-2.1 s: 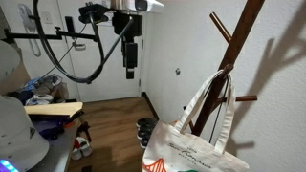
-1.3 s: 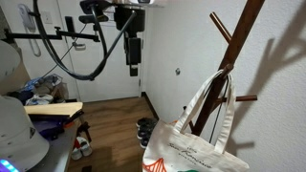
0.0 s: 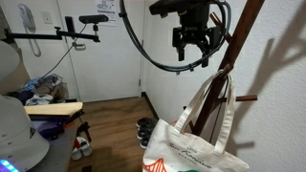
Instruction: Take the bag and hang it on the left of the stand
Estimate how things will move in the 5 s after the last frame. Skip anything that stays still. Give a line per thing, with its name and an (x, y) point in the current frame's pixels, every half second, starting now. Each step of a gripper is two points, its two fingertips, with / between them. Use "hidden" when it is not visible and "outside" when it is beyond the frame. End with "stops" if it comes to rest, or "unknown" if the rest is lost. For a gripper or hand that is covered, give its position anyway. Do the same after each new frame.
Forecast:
white printed canvas tote bag: (194, 148) (194, 148) (194, 148) (194, 148) (194, 149) (195, 149) (195, 149) (185, 144) (170, 135) (166, 133) (163, 132)
brown wooden coat stand: (218, 85) (218, 85) (218, 85) (218, 85) (219, 85) (220, 86) (219, 85) (214, 84) (210, 82) (212, 83) (216, 84)
thin black strap: (215, 105) (215, 105) (215, 105) (215, 105) (216, 106) (217, 106) (215, 105) (205, 101) (197, 93) (197, 89) (199, 87)
gripper: (204, 66)/(183, 61) (215, 67)/(195, 60) (207, 76)/(194, 65) (213, 86)/(203, 74) (220, 91)/(207, 80) (219, 92)/(208, 85) (214, 89)/(211, 87) (202, 81)/(201, 80) (196, 69)/(195, 69) (195, 63)/(194, 62) (191, 57)/(191, 56)

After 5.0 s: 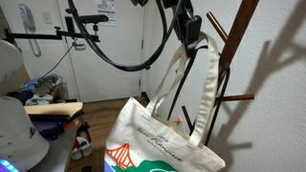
white printed canvas tote bag: (163, 132) (160, 123) (151, 120) (141, 117) (137, 109) (133, 100) (155, 102) (176, 102) (192, 97) (191, 99) (194, 102)
thin black strap: (199, 87) (180, 74) (166, 73) (160, 74) (160, 64) hidden hidden hidden hidden hidden hidden
gripper: (191, 57)/(191, 56) (185, 41)/(184, 41) (173, 31)/(173, 31) (167, 42)/(167, 41) outside outside outside outside outside (222, 12)/(221, 13) (223, 16)/(223, 16)

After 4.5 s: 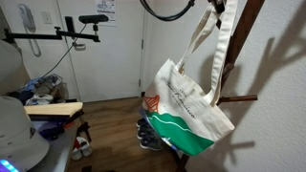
white printed canvas tote bag: (191, 99) (194, 102) (192, 102) (189, 101) (187, 98) (188, 92) (190, 92) (190, 100) (191, 108) (189, 109) (184, 102)
brown wooden coat stand: (219, 85) (220, 84) (218, 82) (215, 81) (214, 81) (214, 82) (215, 82) (215, 83) (216, 83) (215, 83) (212, 82)
gripper: (222, 12)/(221, 13) (223, 18)/(222, 18) (218, 32)/(218, 32) (216, 32)/(215, 32) (210, 27)/(210, 27) (215, 20)/(215, 20) (224, 13)/(223, 13) (229, 29)/(228, 29) (229, 44)/(228, 44) (231, 40)/(223, 40) (239, 34)/(218, 38)

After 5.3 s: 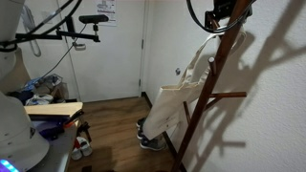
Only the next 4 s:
white printed canvas tote bag: (181, 98) (185, 102) (193, 109) (203, 121) (196, 118) stops
brown wooden coat stand: (210, 82) (218, 84) (229, 87) (228, 88) (226, 87) (225, 87) stops
gripper: (240, 33)/(215, 38) (242, 33)/(217, 38) (242, 30)/(217, 37) (231, 27)/(208, 35) (211, 33)/(190, 37) (203, 50)/(187, 49) (201, 57)/(191, 54) (188, 52)/(185, 48) (169, 55)/(169, 50)

